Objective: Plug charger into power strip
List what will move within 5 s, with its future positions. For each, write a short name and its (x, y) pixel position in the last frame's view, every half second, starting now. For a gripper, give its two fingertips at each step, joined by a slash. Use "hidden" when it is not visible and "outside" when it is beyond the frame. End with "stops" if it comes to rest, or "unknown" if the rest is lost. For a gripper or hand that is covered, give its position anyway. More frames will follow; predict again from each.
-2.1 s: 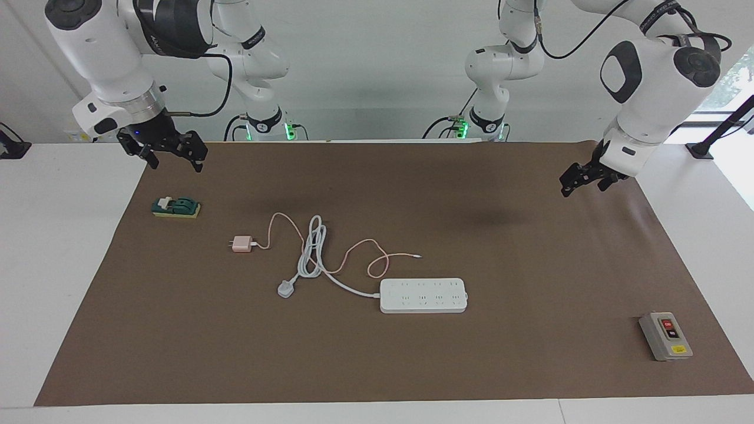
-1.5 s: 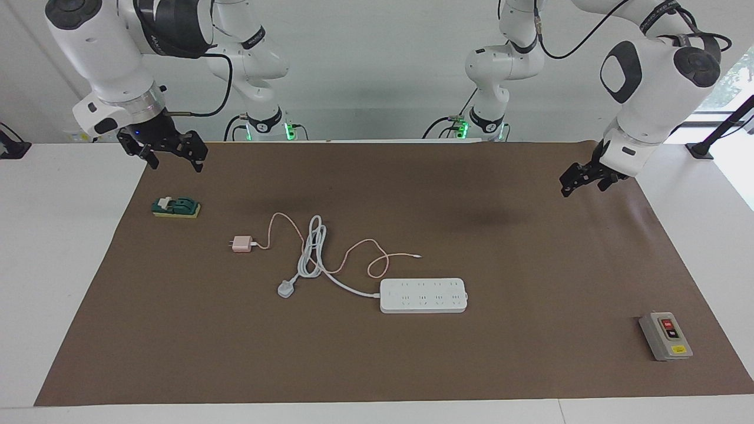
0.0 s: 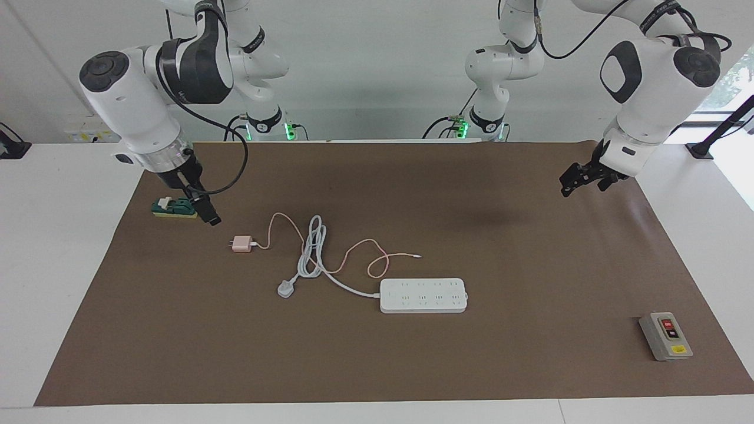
robot's left gripper: (566, 193)/(600, 188) (566, 193)/(600, 188) (558, 197)/(591, 192) (535, 198)/(565, 197) (527, 205)/(546, 207) (516, 222)/(522, 224) (511, 229)/(506, 232) (497, 226)/(493, 234) (496, 232)/(485, 244) (490, 240)/(478, 254) (490, 247)/(478, 261)
robot's right gripper: (201, 195)/(215, 221) (214, 207)/(218, 236) (221, 218)/(219, 249) (226, 222)/(220, 254) (233, 226)/(230, 256) (238, 234)/(237, 263) (241, 233)/(240, 262) (245, 235)/(241, 263) (245, 235)/(241, 263) (244, 230)/(239, 258) (244, 228)/(240, 256)

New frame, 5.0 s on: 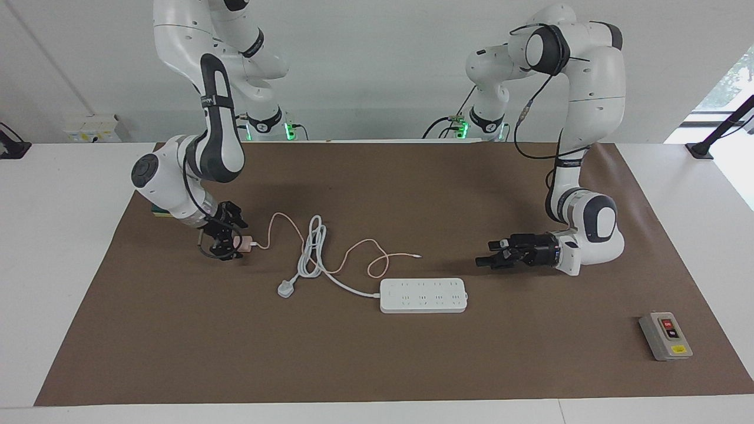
pink charger with cable: (242, 244) (242, 244) (242, 244) (242, 243) (243, 243) (244, 244) (262, 243) (318, 237) (360, 239) (384, 243) (393, 240)
robot's left gripper: (491, 247)/(479, 262) (483, 246)/(471, 261) (470, 245)/(460, 260) (470, 247)/(460, 262) (466, 247)/(457, 261) (462, 247)/(454, 262) (453, 237)/(447, 253) (434, 230)/(427, 248) (417, 229)/(413, 247) (401, 235)/(401, 253) (405, 238)/(404, 254)
robot's right gripper: (245, 228)/(240, 256) (239, 230)/(233, 257) (240, 229)/(235, 256) (243, 233)/(239, 253) (244, 236)/(243, 249) (244, 240)/(242, 254) (260, 238)/(256, 253) (321, 228)/(321, 244) (357, 238)/(358, 254) (387, 234)/(390, 250) (389, 234)/(392, 249)

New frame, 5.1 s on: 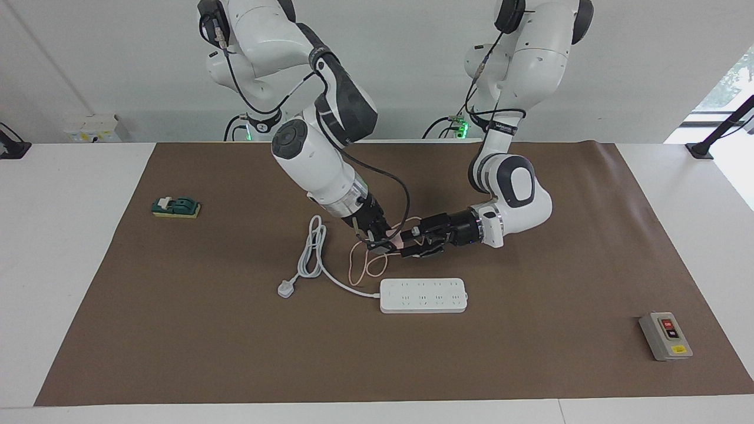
pink charger with cable: (395, 239) (394, 239) (394, 239) (395, 237) (398, 237) (401, 240) (402, 241) (401, 242) (401, 243) (413, 243) (437, 234)
robot's left gripper: (404, 238)/(403, 254) (404, 241)/(403, 250) (404, 240)/(403, 249) (401, 239)/(401, 248) (402, 239)/(401, 246) (401, 230)/(401, 243) (399, 233)/(399, 240) (399, 233)/(399, 240) (401, 235)/(401, 241) (415, 237)/(416, 244) (438, 226)/(445, 235)
robot's right gripper: (389, 234)/(392, 249) (388, 234)/(391, 250) (388, 235)/(391, 250) (392, 232)/(396, 248) (394, 232)/(397, 247) (392, 233)/(395, 248) (392, 233)/(395, 248) (392, 233)/(395, 248) (391, 231)/(394, 251) (388, 229)/(392, 254) (369, 237)/(373, 262)

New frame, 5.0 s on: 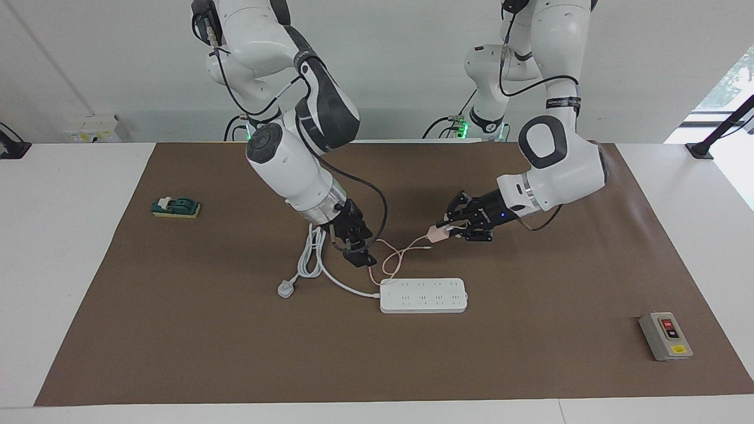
pink charger with cable: (438, 233) (445, 249) (459, 262) (455, 273) (453, 280) (456, 279) (457, 277) (454, 273) (450, 268) (453, 269) (453, 275)
robot's left gripper: (439, 226)/(446, 235) (446, 241)/(453, 252) (463, 256)/(468, 266) (457, 270)/(460, 280) (457, 275)/(460, 285) (465, 276)/(468, 286) (461, 270)/(465, 280) (460, 269)/(465, 280) (450, 261)/(456, 271) (457, 265)/(462, 275) (454, 270)/(459, 280)
robot's right gripper: (368, 237)/(372, 262) (309, 229)/(321, 249) (236, 208)/(262, 217) (193, 182)/(225, 185) (186, 178)/(217, 181) (176, 178)/(210, 182) (172, 178)/(206, 182) (169, 180)/(204, 180) stops

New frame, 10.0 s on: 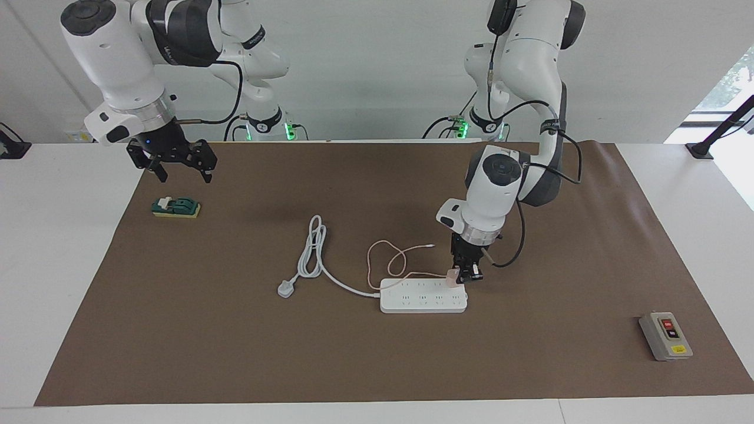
robot's left gripper: (456, 272)/(460, 282) (457, 272)/(461, 282) (457, 273)/(459, 283) (458, 273)/(461, 283) (457, 274)/(460, 284) (458, 274)/(459, 285) (458, 274)/(460, 285) (457, 274)/(460, 285) (457, 274)/(460, 285) (451, 273)/(455, 288) (445, 261)/(453, 292)

